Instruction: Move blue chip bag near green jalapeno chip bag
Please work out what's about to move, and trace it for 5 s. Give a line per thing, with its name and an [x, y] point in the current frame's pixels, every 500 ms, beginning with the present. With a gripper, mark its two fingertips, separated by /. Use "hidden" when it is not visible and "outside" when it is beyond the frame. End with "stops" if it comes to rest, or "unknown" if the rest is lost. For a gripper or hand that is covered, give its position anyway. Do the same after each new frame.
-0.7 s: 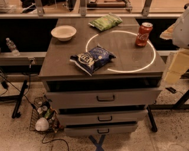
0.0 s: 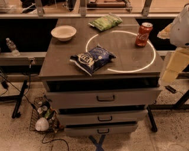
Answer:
blue chip bag: [93, 60] [93, 60] [93, 60] [93, 59] [93, 58] [93, 56] [99, 41] [99, 35] [98, 27] [99, 21] [101, 21]
robot gripper: [161, 84]/[158, 36] [138, 81]/[135, 39] [115, 79]/[113, 43] [99, 74]/[98, 45] [98, 66]/[96, 46] [97, 58]/[95, 48] [105, 40]/[103, 32] [103, 34]/[101, 27] [102, 27]/[101, 20] [102, 21]/[101, 15] [104, 21]/[103, 16]

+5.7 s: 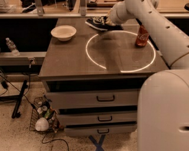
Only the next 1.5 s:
blue chip bag: [104, 24] [105, 28] [101, 30] [101, 31]
robot gripper: [107, 23]/[105, 18] [107, 27]/[105, 22] [104, 37]/[104, 20] [109, 31]/[109, 15]

